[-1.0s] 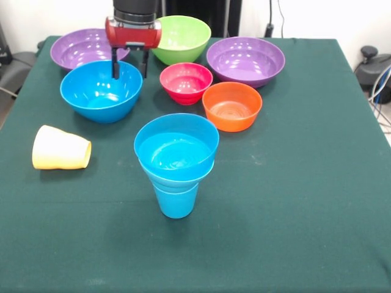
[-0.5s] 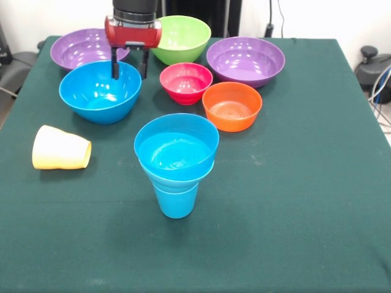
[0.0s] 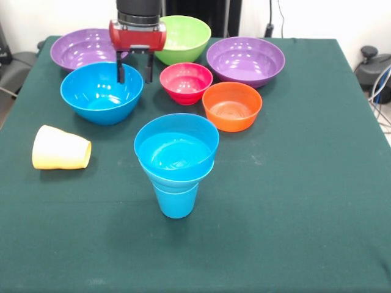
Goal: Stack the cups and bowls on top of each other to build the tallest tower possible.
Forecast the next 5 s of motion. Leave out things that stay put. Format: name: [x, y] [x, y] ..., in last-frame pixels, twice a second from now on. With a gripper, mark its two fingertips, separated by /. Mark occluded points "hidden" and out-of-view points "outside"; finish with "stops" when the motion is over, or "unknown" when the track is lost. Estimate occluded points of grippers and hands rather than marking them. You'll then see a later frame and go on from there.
large blue bowl: [102, 93] [101, 93] [101, 94] [100, 94] [89, 94] [94, 73] [101, 49] [108, 34] [95, 20] [126, 6] [145, 1]
gripper: [148, 82]/[128, 83] [146, 86]/[143, 86] [145, 86]/[145, 86] [142, 85]/[142, 85] [128, 68]/[128, 68] [137, 41]/[137, 41] [153, 15]/[153, 15] [159, 1]/[159, 1] outside outside outside

